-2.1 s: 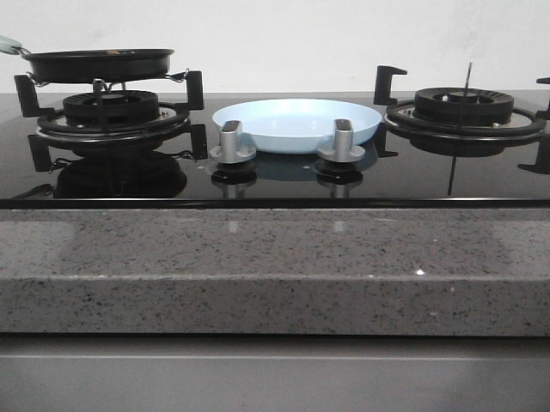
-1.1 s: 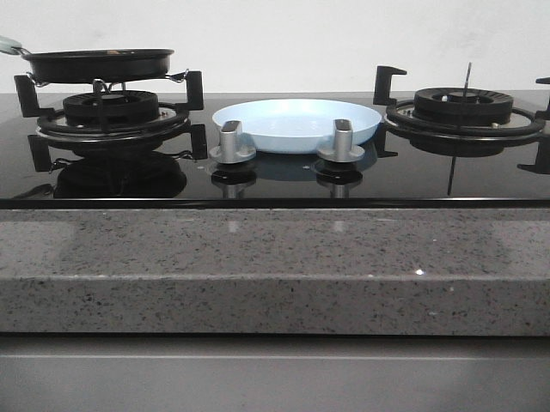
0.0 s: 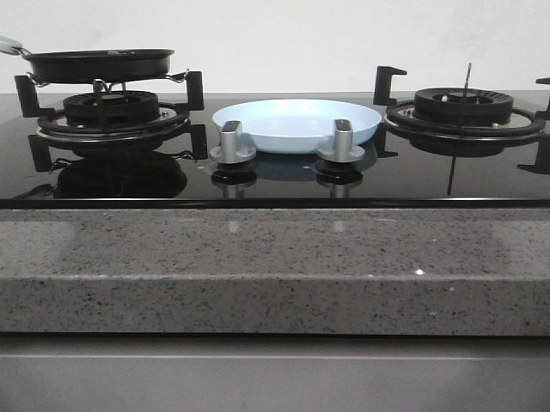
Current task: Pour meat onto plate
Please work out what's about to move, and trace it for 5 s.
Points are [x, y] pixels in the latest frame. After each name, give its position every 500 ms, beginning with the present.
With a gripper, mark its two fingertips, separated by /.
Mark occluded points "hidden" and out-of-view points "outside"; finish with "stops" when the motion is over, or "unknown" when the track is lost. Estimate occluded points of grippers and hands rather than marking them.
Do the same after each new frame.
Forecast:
light blue plate: [297, 124] [297, 124] [297, 124] [297, 124] [297, 124] [297, 124] [297, 124] [297, 124] [297, 124] [292, 119] [289, 97]
robot's right gripper: outside outside outside outside outside outside [373, 47]/[412, 64] [355, 93]/[390, 106] [354, 112]/[387, 123] [362, 114]/[365, 115] [359, 74]/[362, 75]

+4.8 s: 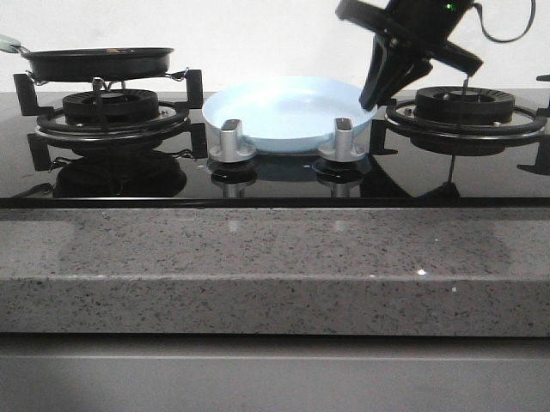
light blue plate: [290, 114] [289, 71] [290, 84] [283, 92] stops
black frying pan: [97, 65] [97, 65] [97, 65] [97, 65] [97, 65] [97, 65] [97, 65] [97, 65] [97, 65] [97, 63] [96, 49]
brown meat pieces: [108, 59] [108, 59] [108, 59] [108, 59] [108, 59] [108, 59] [108, 59] [108, 59] [108, 59] [108, 57] [109, 44]
robot's right gripper: [359, 99]/[362, 100] [362, 60]/[364, 61] [364, 81]/[366, 82] [358, 83]/[361, 84] stops

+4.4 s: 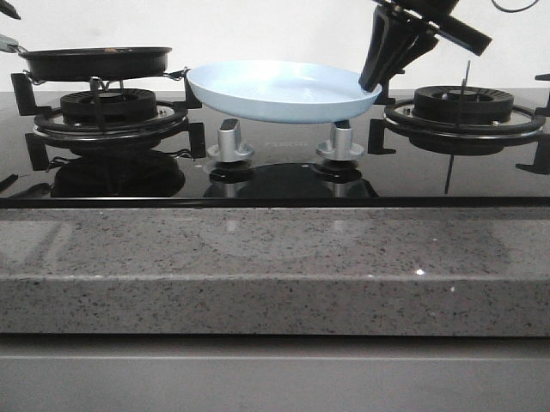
black frying pan: [97, 65] [97, 51] [96, 36] [95, 25] hidden [248, 4] [252, 12] [244, 13] [248, 1] [253, 0] hidden
brown meat pieces: [108, 59] [109, 46] [110, 32] [110, 21] hidden [266, 16] [265, 44] [260, 74] [268, 82] [272, 88] [272, 88]

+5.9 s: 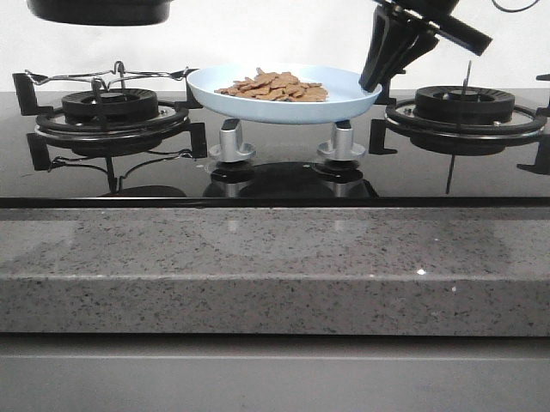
black frying pan: [98, 7] [96, 40] [94, 59] [94, 61] stops

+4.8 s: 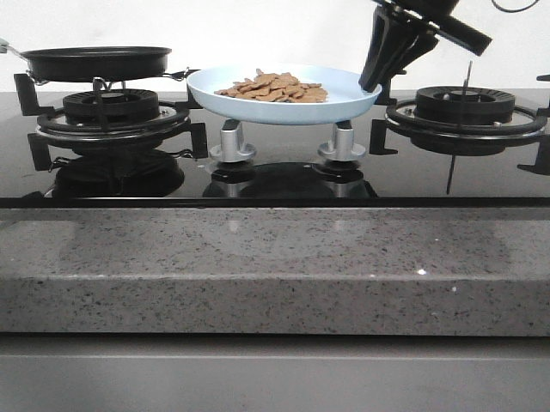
light blue plate: [284, 94] [284, 94] [298, 80] [297, 84] [291, 98] [290, 114] [289, 125] stops
brown meat pieces: [272, 88] [272, 88] [286, 73] [286, 80] [279, 94] [282, 111] [286, 123] stops
robot's right gripper: [359, 82]/[361, 84] [358, 82]/[360, 83] [372, 75]/[374, 76] [369, 74]/[371, 76] [362, 87]/[364, 89] [362, 91]/[368, 94] [357, 66]/[371, 73] outside outside outside outside

